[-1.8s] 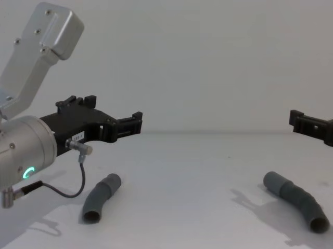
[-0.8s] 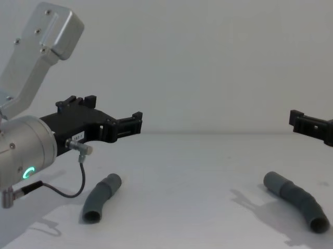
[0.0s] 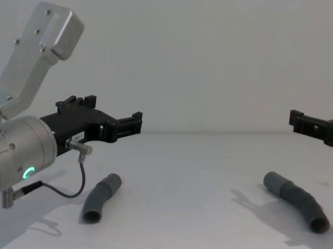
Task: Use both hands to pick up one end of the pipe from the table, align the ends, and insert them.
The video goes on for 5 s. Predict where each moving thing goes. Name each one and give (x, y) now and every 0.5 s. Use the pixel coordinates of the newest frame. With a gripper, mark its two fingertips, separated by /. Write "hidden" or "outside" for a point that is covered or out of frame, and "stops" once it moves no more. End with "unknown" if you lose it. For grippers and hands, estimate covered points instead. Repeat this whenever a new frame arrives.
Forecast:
robot's left gripper: (97, 98)/(140, 116) (97, 98)/(140, 116) (97, 105)/(140, 121) (88, 125)/(133, 137) (74, 146)/(120, 160) (67, 163)/(112, 177) (66, 166)/(112, 177) (66, 167)/(111, 177) (73, 171)/(116, 180) (85, 177)/(127, 186) (88, 179)/(130, 188)

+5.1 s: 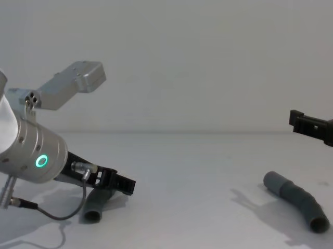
gray corrugated pipe with white connector: (102, 196) (102, 196) (102, 196) (102, 196) (107, 197) (108, 197) (110, 186) (115, 169) (129, 135) (143, 101) (148, 85)
robot's left gripper: (88, 179)/(131, 188) (91, 183)/(134, 192) (94, 186)/(137, 194) (98, 187)/(133, 193) (108, 189)/(124, 192) (108, 189)/(124, 192) (109, 188)/(125, 191) (118, 159)/(132, 165) (133, 122)/(145, 130) (152, 91)/(163, 100) (163, 68)/(173, 79)

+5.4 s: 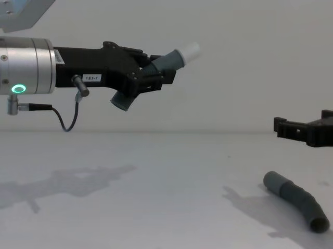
robot's right gripper: (275, 121)/(320, 112) (269, 127)/(314, 116) (262, 135)/(304, 121) (262, 147)/(304, 133) (266, 161)/(307, 146) (264, 167)/(303, 150) (265, 172)/(304, 156) (273, 179)/(313, 163) (278, 189)/(319, 172) (279, 198)/(321, 181) (285, 205)/(330, 190)

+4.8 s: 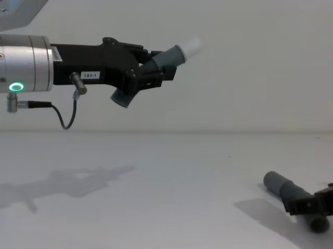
robot's right gripper: (283, 202)/(327, 186) (288, 208)/(332, 194) (299, 207)/(324, 200) (308, 205)/(319, 202) (309, 205)/(319, 203) (309, 206)/(318, 203) (301, 209)/(324, 202) (291, 211)/outside (290, 215)/outside (291, 220)/outside (301, 218)/(327, 212)

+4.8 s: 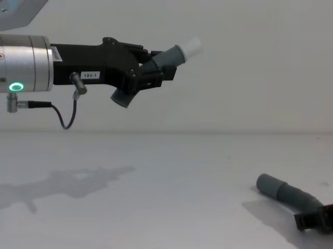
gray corrugated pipe with white connector: (153, 70) (153, 70) (153, 69) (153, 65) (145, 56) (131, 40) (122, 15) (132, 4) (142, 23) (134, 40) (132, 49)
gray corrugated pipe with gray socket: (299, 199) (297, 200) (293, 191) (283, 150) (279, 93) (283, 42) (291, 15) (291, 34) (284, 57) (285, 75) (285, 87)
robot's left gripper: (166, 58)/(175, 69) (166, 58)/(175, 69) (166, 57)/(175, 69) (167, 54)/(174, 66) (163, 46)/(168, 60) (151, 31)/(153, 46) (145, 8)/(144, 23) outside/(154, 12) (168, 16)/(168, 33) (160, 34)/(159, 50) (153, 44)/(153, 60)
robot's right gripper: (296, 219)/(331, 211) (309, 218)/(323, 214) (307, 212)/(320, 209) (292, 166)/(305, 165) (290, 111)/(301, 113) (299, 66)/(307, 69) (315, 50)/(317, 50) (320, 74)/(321, 69) (311, 95)/(314, 88) (314, 109)/(317, 101) (317, 123)/(320, 114)

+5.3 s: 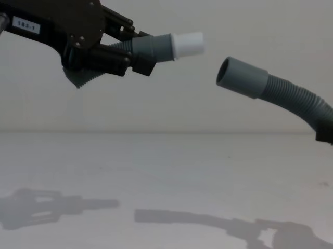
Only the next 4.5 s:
gray corrugated pipe with white connector: (132, 54) (136, 59) (130, 65) (124, 71) (127, 72) (127, 72) (128, 73) (130, 74) (132, 74) (134, 74)
gray corrugated pipe with gray socket: (284, 94) (280, 95) (277, 95) (274, 95) (272, 97) (270, 99) stops
robot's left gripper: (157, 48)/(156, 64) (161, 53)/(160, 69) (154, 65)/(152, 81) (148, 68)/(145, 84) (153, 68)/(150, 83) (153, 69)/(150, 84) (150, 70)/(147, 85) (153, 71)/(150, 86) (156, 71)/(153, 86) (159, 71)/(155, 86)
robot's right gripper: (315, 127)/(318, 118) (310, 127)/(314, 118) (306, 125)/(310, 117) (304, 125)/(308, 117) (301, 127)/(305, 118) stops

